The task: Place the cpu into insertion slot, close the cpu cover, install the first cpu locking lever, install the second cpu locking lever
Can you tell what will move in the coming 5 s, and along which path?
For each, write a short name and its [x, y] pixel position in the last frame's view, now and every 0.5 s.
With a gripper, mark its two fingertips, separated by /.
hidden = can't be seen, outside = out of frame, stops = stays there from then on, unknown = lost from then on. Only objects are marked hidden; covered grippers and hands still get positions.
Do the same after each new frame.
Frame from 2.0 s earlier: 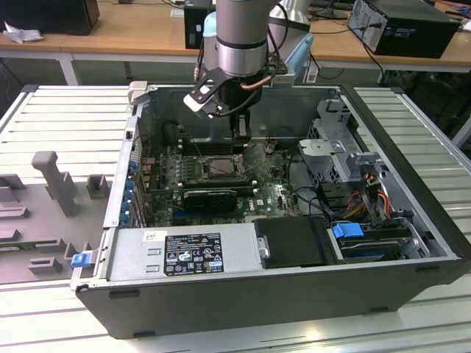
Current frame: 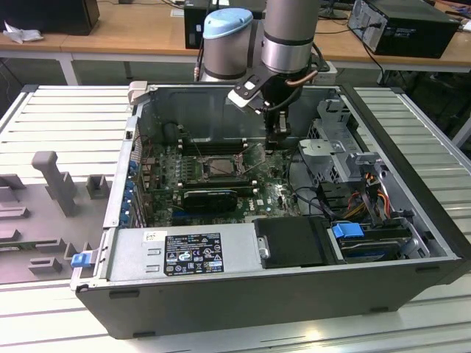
gripper: [270, 150]/[270, 150] [272, 155]/[272, 154] [270, 155]/[270, 155] [267, 155]/[267, 155] [266, 155]/[265, 155] [264, 155]/[264, 155] [264, 155]/[264, 155] stops

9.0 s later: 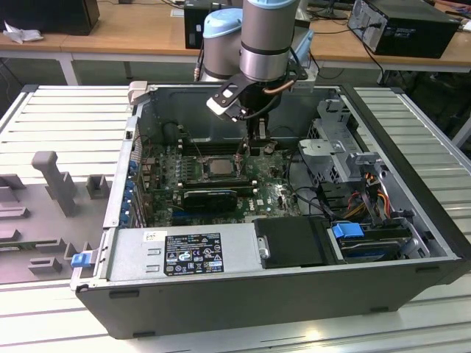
metal CPU socket cover: [242, 153] [242, 153] [241, 153] [240, 153] [239, 153] [237, 154] [233, 157] [230, 159] [226, 162] [222, 165] [222, 165]
gripper: [253, 156]/[253, 155] [252, 156]/[252, 155] [251, 156]/[251, 155] [250, 156]/[250, 155] [248, 156]/[248, 155] [247, 156]/[247, 155] [246, 156]/[246, 156] [243, 156]/[243, 156] [239, 157]/[239, 156] stops

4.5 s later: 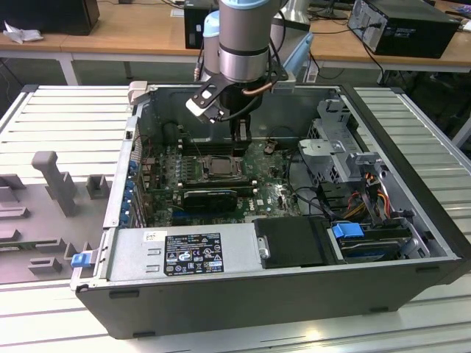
gripper: [237, 157]/[237, 156] [236, 157]/[236, 156] [231, 157]/[231, 157] [221, 162]/[221, 161] [216, 164]/[216, 164] [215, 167]/[215, 167] [215, 168]/[215, 168] [217, 168]/[217, 168] [221, 168]/[221, 168] [218, 167]/[218, 167] [215, 169]/[215, 169]

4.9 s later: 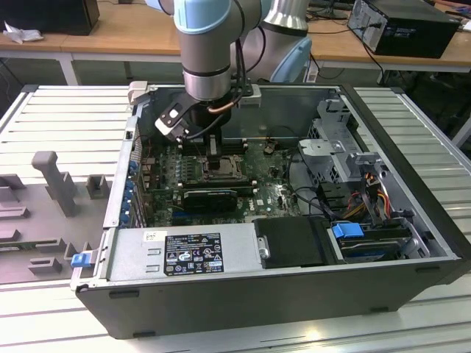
gripper: [215, 169]/[215, 168] [216, 170]/[216, 169] [220, 168]/[220, 168] [220, 165]/[220, 164] [223, 165]/[223, 165] [223, 164]/[223, 164] [224, 156]/[224, 155] [224, 148]/[224, 147] stops

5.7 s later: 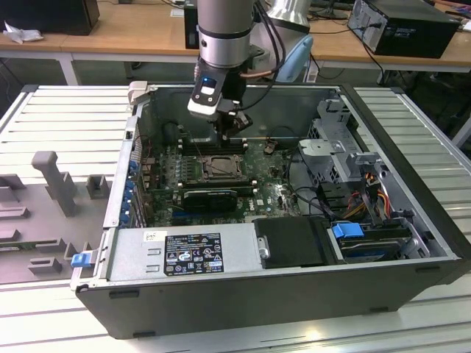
gripper: [223, 147]/[223, 147] [223, 147]/[223, 147] [223, 147]/[222, 147] [223, 147]/[222, 147] [222, 147]/[222, 147] [222, 147]/[221, 147] [222, 147]/[221, 147] [221, 147]/[221, 147] [215, 147]/[214, 147] [198, 148]/[198, 148] [189, 148]/[189, 148]

